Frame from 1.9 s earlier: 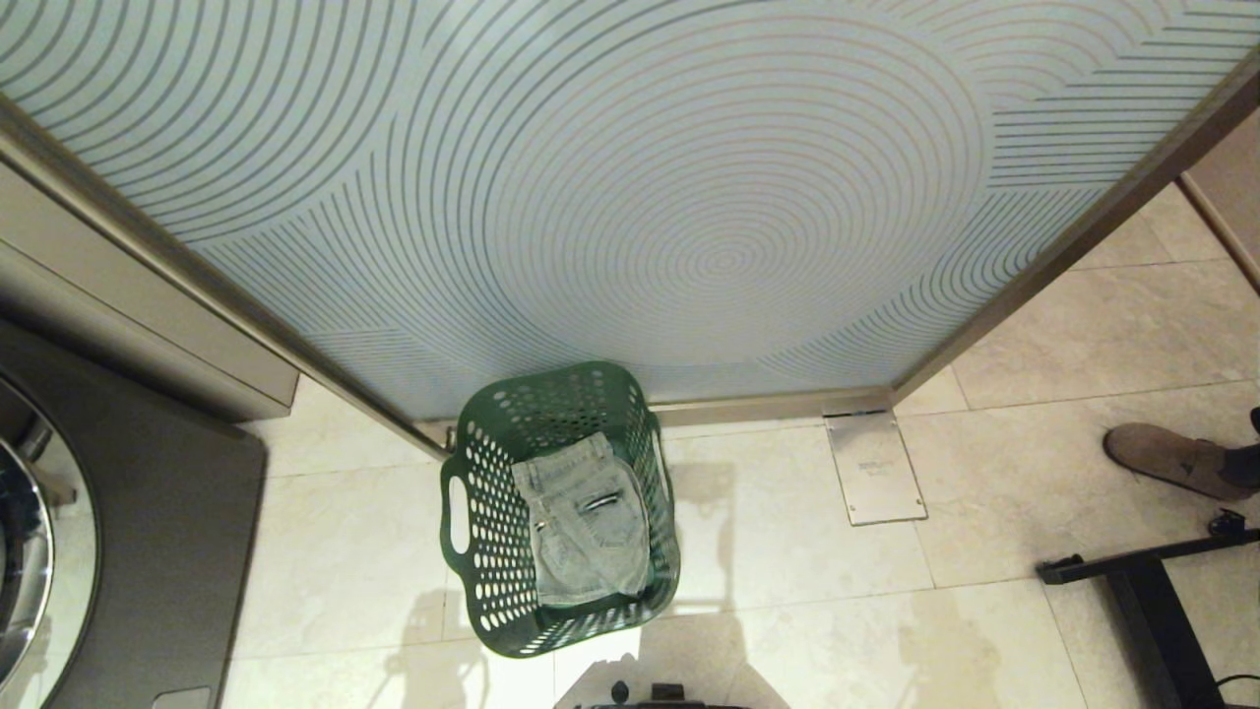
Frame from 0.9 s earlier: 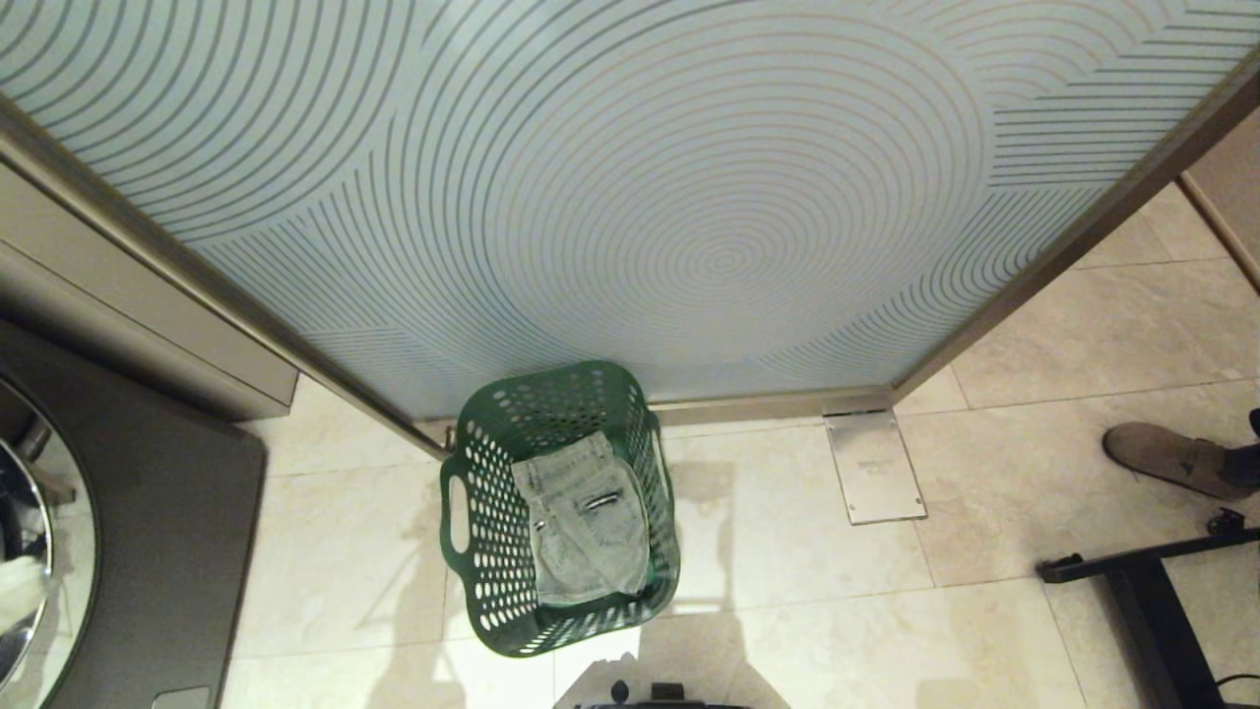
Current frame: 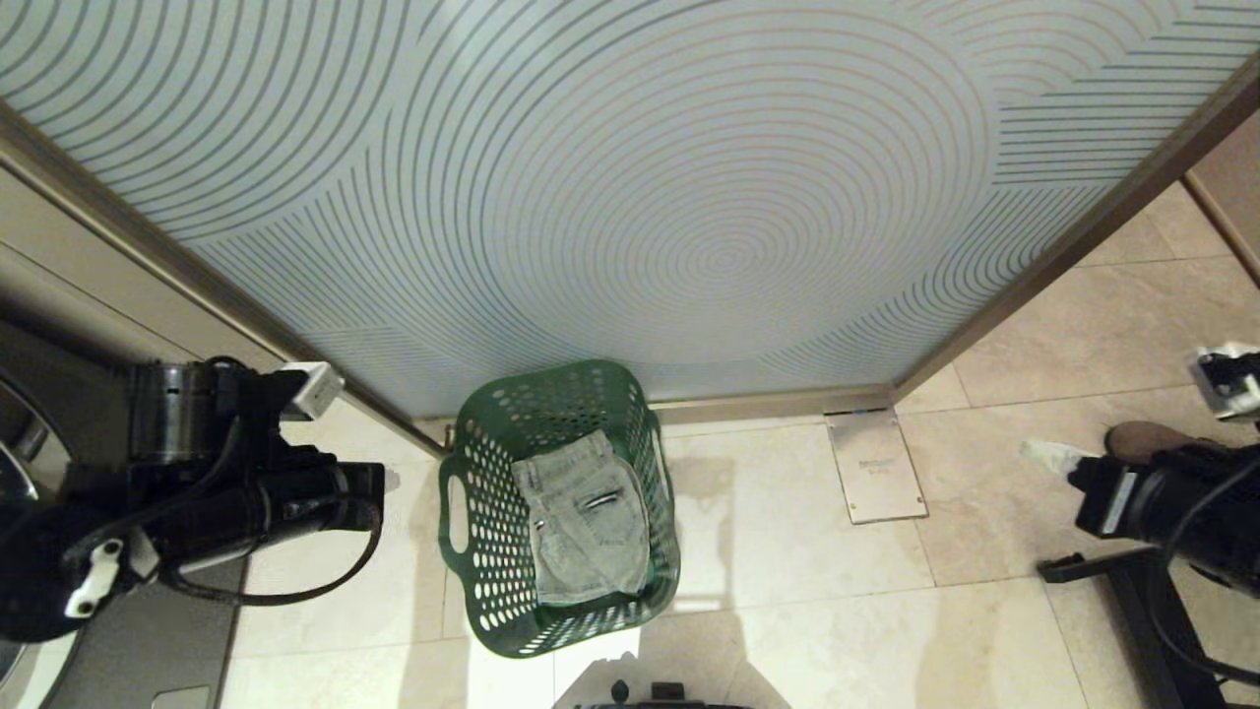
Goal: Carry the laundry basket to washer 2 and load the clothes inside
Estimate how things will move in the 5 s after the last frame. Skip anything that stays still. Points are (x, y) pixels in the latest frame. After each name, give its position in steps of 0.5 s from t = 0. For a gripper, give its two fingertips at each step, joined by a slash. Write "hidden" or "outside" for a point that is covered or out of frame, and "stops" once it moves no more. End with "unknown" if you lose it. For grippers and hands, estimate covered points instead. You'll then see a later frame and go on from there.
robot's left gripper: (386, 478)/(388, 478) (392, 483)/(395, 483) (407, 497)/(410, 497) (430, 507)/(433, 507) (414, 516)/(417, 516) (421, 517)/(424, 517) (425, 519)/(428, 519) (424, 520)/(426, 520) (435, 502)/(438, 502) (450, 488)/(456, 488) (429, 488)/(481, 487)
robot's right gripper: (1033, 443)/(1036, 444) (953, 419)/(972, 422) (877, 453)/(926, 456) (827, 459)/(883, 462) (801, 370)/(861, 383) (740, 370)/(796, 374) (684, 387)/(741, 388) (621, 410)/(679, 406) (609, 434)/(670, 431) stops

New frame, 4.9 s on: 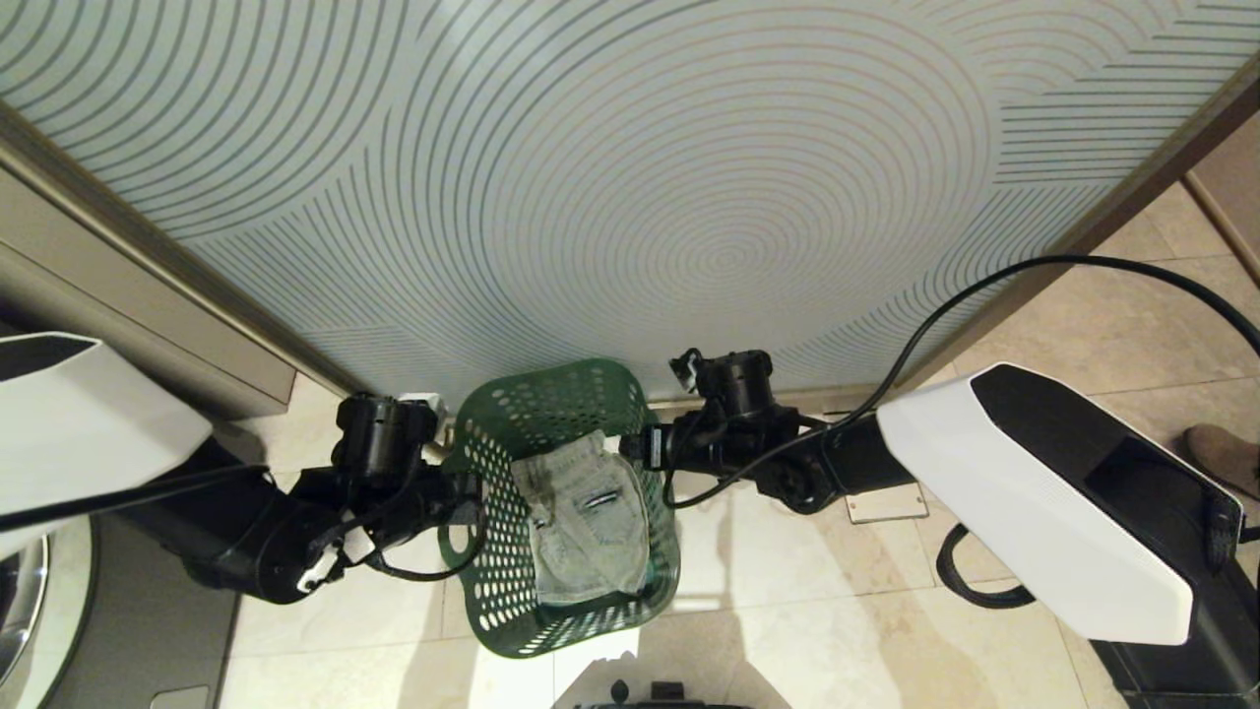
robot's left gripper: (433, 488)/(480, 487) (412, 483)/(481, 481) (401, 474)/(468, 472) (394, 489)/(461, 487) (407, 517)/(471, 515) (428, 531)/(491, 529) (434, 533)/(496, 531) (435, 528)/(497, 527) (443, 527)/(504, 525) (463, 521)/(520, 516) (478, 526)/(531, 516)
robot's right gripper: (608, 437)/(670, 436) (609, 441)/(671, 441) (610, 440)/(671, 440) (611, 438)/(672, 439) (611, 433)/(672, 434) (609, 437)/(669, 439) (601, 431)/(660, 433) (590, 439)/(645, 439) stops

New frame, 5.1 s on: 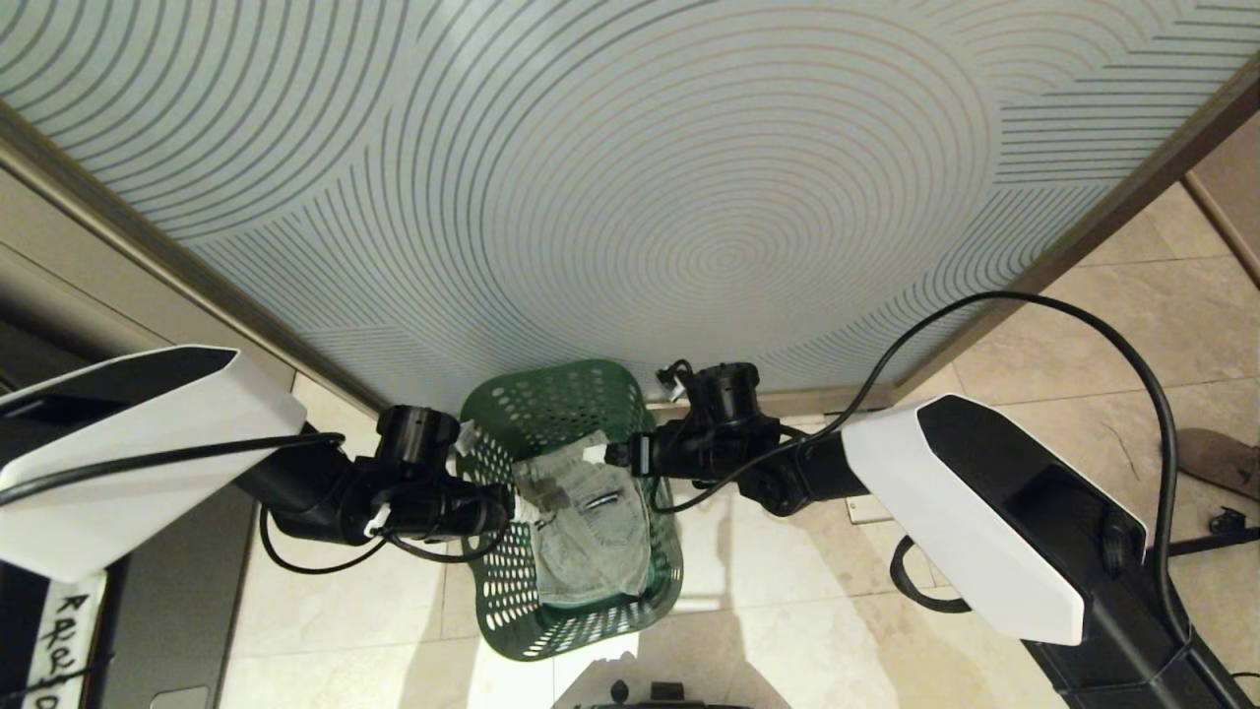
robot's left gripper: (481, 524)/(534, 513) (486, 527)/(538, 515) (485, 527)/(537, 514) (482, 526)/(535, 514) (483, 524)/(536, 512) (497, 518)/(529, 510) (511, 514)/(516, 513) (513, 511)/(518, 510) (508, 509)/(513, 507) (498, 514)/(503, 513) (485, 537)/(490, 537)
robot's right gripper: (587, 446)/(639, 446) (587, 448)/(639, 448) (590, 448)/(641, 448) (589, 448)/(641, 448) (589, 446)/(640, 446) (602, 448)/(631, 448) (613, 448)/(621, 448) (611, 440)/(619, 440) (604, 438)/(612, 438) (592, 442)/(600, 442) (583, 442)/(592, 442)

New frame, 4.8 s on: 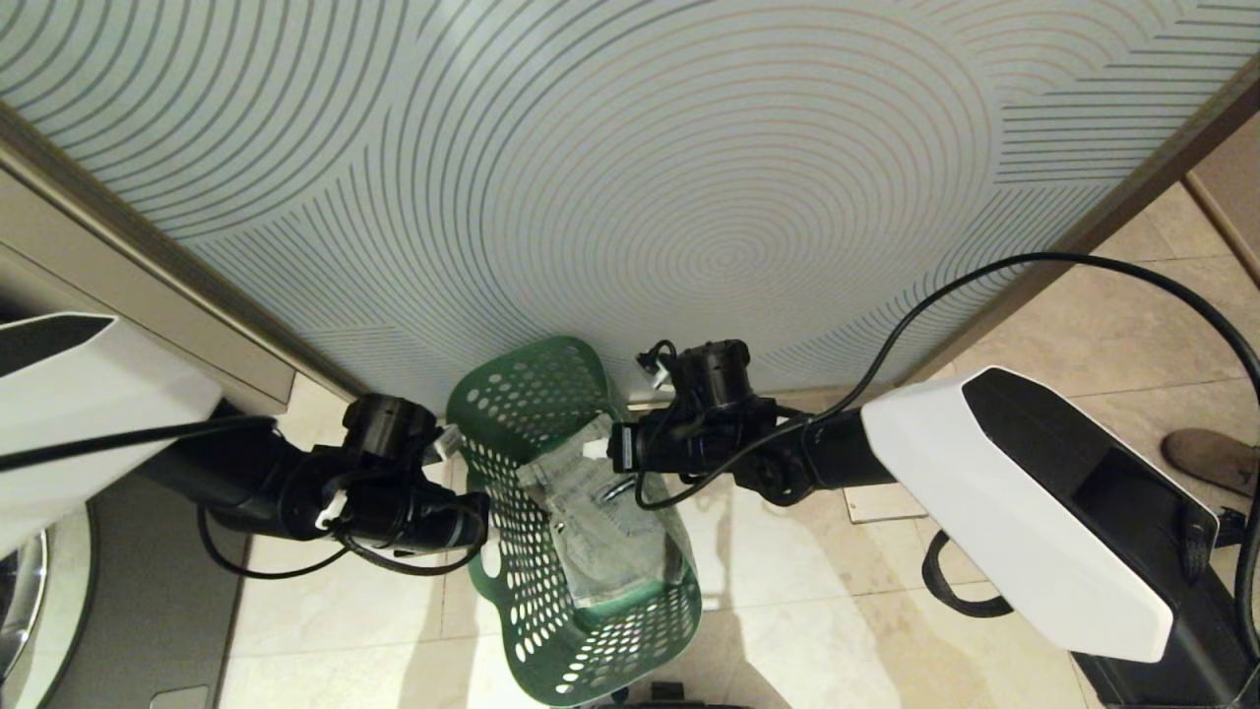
green plastic laundry basket: (573, 520) (565, 520) (564, 522) (562, 527) (557, 535) (550, 540) (542, 544) (538, 547) stops
folded grey denim garment: (601, 514) (595, 514) (595, 520) (594, 529) (590, 543) (582, 550) (574, 557) (569, 562) stops
robot's left gripper: (490, 536)/(495, 535) (483, 535)/(488, 534) (483, 533)/(488, 532) (481, 532)/(486, 531) (477, 537)/(482, 536) (460, 551)/(466, 550) (446, 551)/(451, 550) stops
robot's right gripper: (583, 444)/(592, 444) (582, 439)/(591, 439) (575, 438)/(585, 438) (566, 441)/(575, 441) (553, 437)/(563, 437) (540, 443)/(550, 443) (533, 448)/(543, 447) stops

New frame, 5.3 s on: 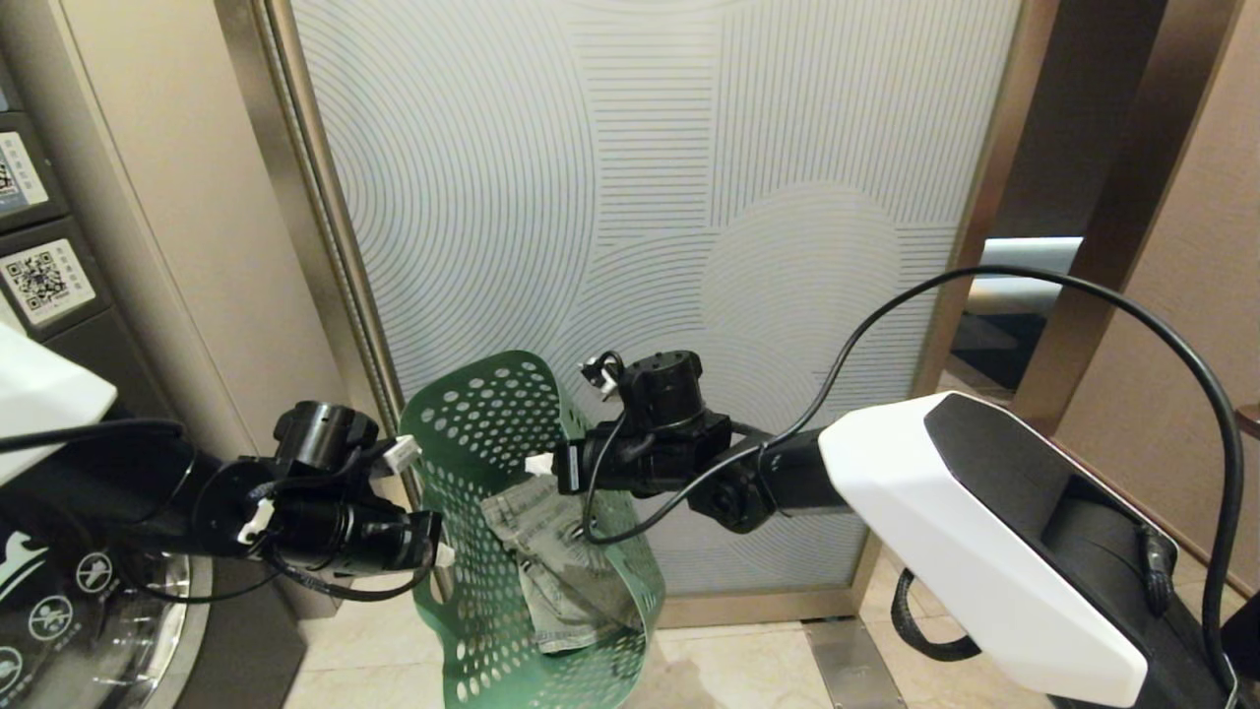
green plastic laundry basket: (530, 547) (527, 550) (524, 553) (524, 555) (528, 561) (526, 560) (529, 565) (534, 573) (541, 573) (532, 570) (524, 566)
folded grey denim garment: (559, 561) (557, 565) (555, 569) (554, 569) (559, 579) (556, 580) (554, 594) (552, 616) (555, 620) (550, 606) (549, 593)
robot's left gripper: (445, 555)/(450, 554) (445, 556)/(450, 555) (448, 558)/(453, 557) (449, 559)/(454, 558) (450, 562)/(455, 562) (450, 562)/(455, 562) (450, 566)/(455, 565) (449, 567)/(454, 567) (447, 573)/(452, 572) stops

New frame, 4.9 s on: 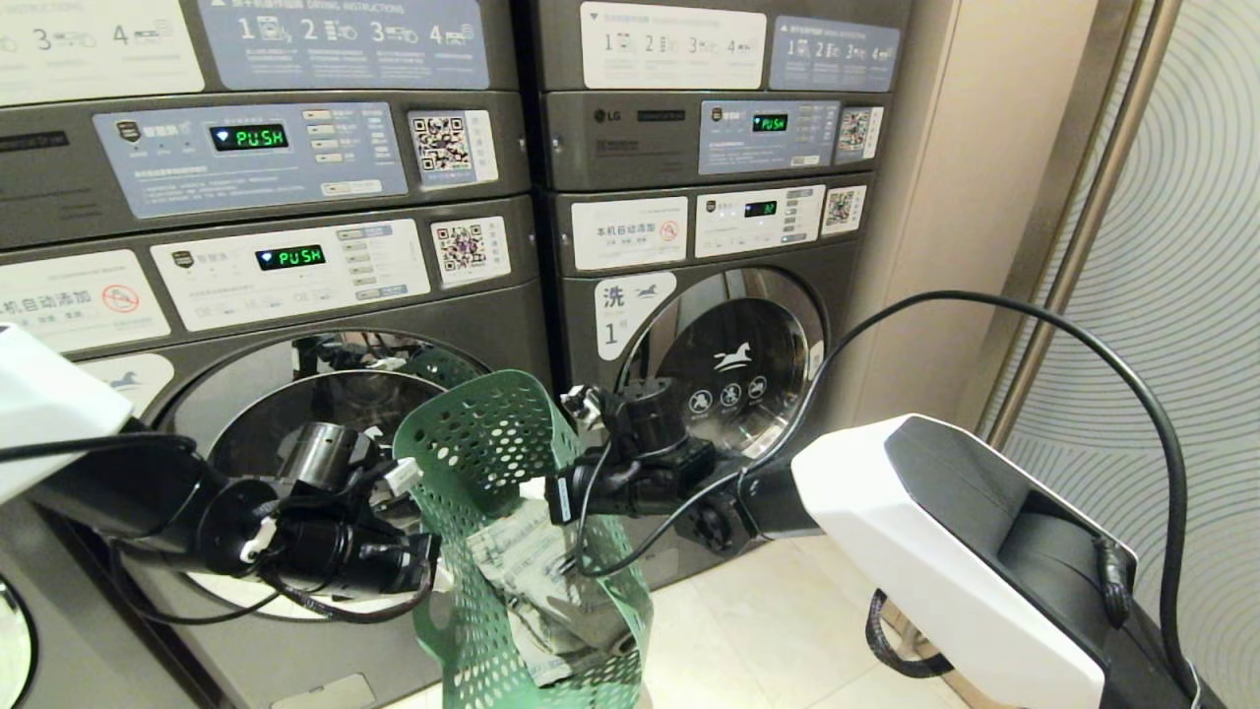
green plastic laundry basket: (524, 565) (524, 567) (523, 568) (520, 570) (525, 571) (521, 574) (524, 579) (554, 587) (585, 590) (605, 584) (624, 579)
folded grey denim garment: (549, 593) (549, 594) (549, 596) (549, 598) (559, 599) (545, 599) (541, 605) (563, 620) (589, 626) (608, 616) (626, 609)
robot's left gripper: (446, 580)/(451, 579) (445, 581)/(451, 580) (445, 583)/(451, 582) (445, 585)/(450, 584) (445, 586)/(451, 585) (446, 587)/(451, 586) (450, 584)/(455, 583) (474, 574)/(479, 574) (502, 575)/(507, 576) (536, 570)/(541, 571) (558, 573)/(563, 574)
robot's right gripper: (524, 477)/(535, 474) (525, 478)/(535, 475) (526, 480)/(535, 477) (526, 481)/(536, 478) (527, 482)/(537, 479) (527, 483)/(536, 480) (543, 480)/(552, 477) (578, 482)/(587, 479) (621, 482)/(629, 480) (637, 489)/(643, 488) (648, 489)/(654, 489)

